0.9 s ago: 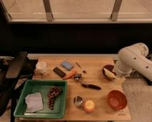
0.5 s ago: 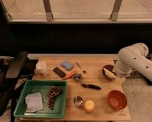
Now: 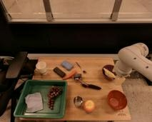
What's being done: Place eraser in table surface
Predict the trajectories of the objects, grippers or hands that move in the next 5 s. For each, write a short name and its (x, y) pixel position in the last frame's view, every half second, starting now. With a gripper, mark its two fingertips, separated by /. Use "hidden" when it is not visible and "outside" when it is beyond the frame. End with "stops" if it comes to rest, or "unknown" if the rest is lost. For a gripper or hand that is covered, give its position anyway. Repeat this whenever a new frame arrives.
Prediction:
robot's right gripper: (117, 86)/(113, 71) (117, 85)/(113, 71) (117, 85)/(113, 71) (114, 82)/(111, 69) (100, 79)/(97, 66) (89, 80)/(85, 66) (89, 80)/(85, 67) (79, 79)/(76, 66) (69, 78)/(70, 65) (66, 78)/(67, 65) (65, 78)/(67, 66)

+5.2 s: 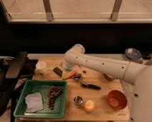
dark rectangular eraser: (59, 72) (59, 72) (59, 72) (59, 72) (59, 72) (59, 72) (59, 72) (58, 72) (56, 68) (55, 66) (56, 68)
robot's right gripper: (63, 78)/(65, 66) (60, 77)/(62, 66) (60, 75)/(63, 64) (60, 75)/(63, 65) (61, 76)/(64, 67) (60, 78)/(64, 69) (61, 77)/(63, 72) (62, 74)/(62, 74) (61, 71)/(61, 70) (59, 68)/(59, 67) (59, 75)/(62, 67)

